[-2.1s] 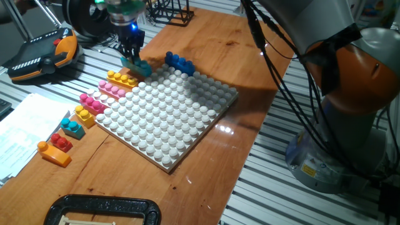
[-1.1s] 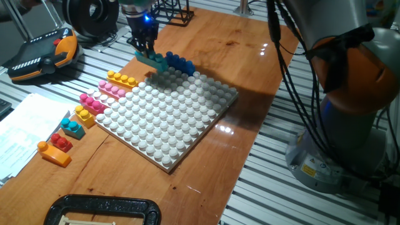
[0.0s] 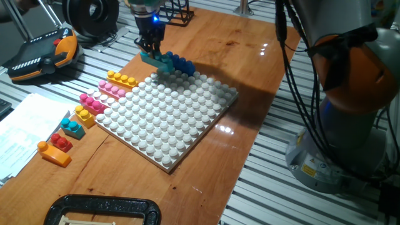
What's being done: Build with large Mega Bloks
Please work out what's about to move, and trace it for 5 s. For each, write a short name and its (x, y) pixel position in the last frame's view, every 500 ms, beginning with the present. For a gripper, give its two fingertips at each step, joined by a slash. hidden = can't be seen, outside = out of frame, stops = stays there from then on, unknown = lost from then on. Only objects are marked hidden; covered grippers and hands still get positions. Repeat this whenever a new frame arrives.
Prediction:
long teal block: (157, 61) (165, 65) (169, 69) (171, 72) (171, 73) (171, 73) (169, 74) (167, 75) (165, 75) (161, 75) (161, 76)
white studded baseplate: (167, 114) (167, 114) (167, 114) (167, 114) (167, 114) (167, 114) (166, 115) (164, 115) (162, 116) (159, 116) (158, 117)
long blue block: (180, 64) (180, 64) (180, 64) (180, 64) (180, 64) (180, 64) (178, 64) (177, 64) (175, 64) (171, 65) (170, 66)
gripper: (153, 55)/(157, 52) (161, 58)/(166, 55) (167, 63)/(171, 59) (168, 65)/(172, 61) (167, 67)/(171, 63) (167, 68)/(171, 65) (167, 71)/(172, 68) (167, 72)/(171, 69) (162, 71)/(166, 68) (157, 71)/(161, 68) (155, 77)/(164, 70)

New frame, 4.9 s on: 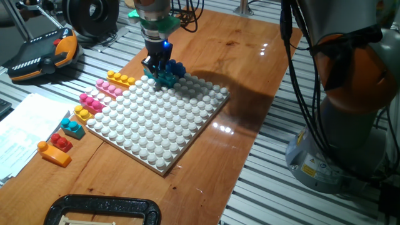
gripper: (156, 76)/(163, 70) (152, 74)/(164, 63) (147, 67)/(157, 60) (150, 63)/(154, 60) (152, 62)/(152, 62) (150, 62)/(150, 62) (141, 61)/(141, 61) (138, 59)/(138, 59) (138, 59)/(138, 59) (129, 60)/(129, 60) (120, 69)/(122, 67)

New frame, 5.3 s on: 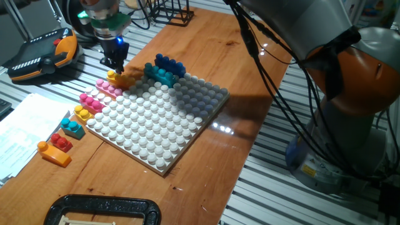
long yellow block: (121, 80) (121, 80) (121, 80) (121, 80) (121, 80) (121, 81) (121, 79) (123, 74) (126, 73) (131, 74) (133, 75)
gripper: (119, 70)/(121, 69) (117, 73)/(122, 68) (115, 76)/(124, 68) (118, 77)/(123, 72) (118, 78)/(122, 73) (118, 78)/(122, 74) (117, 75)/(121, 71) (117, 70)/(121, 66) (123, 67)/(127, 63) (128, 70)/(133, 66) (128, 70)/(133, 66)

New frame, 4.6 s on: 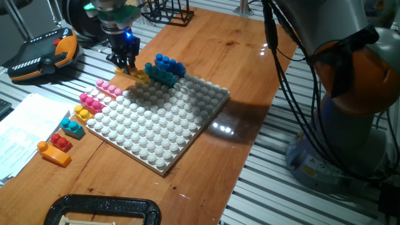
long yellow block: (132, 74) (134, 75) (139, 77) (145, 80) (148, 84) (150, 86) (150, 87) stops
gripper: (128, 70)/(133, 66) (128, 71)/(133, 67) (135, 71)/(140, 67) (141, 76)/(146, 72) (145, 80)/(149, 76) (146, 81)/(151, 77) (147, 83)/(151, 79) (147, 84)/(151, 81) stops

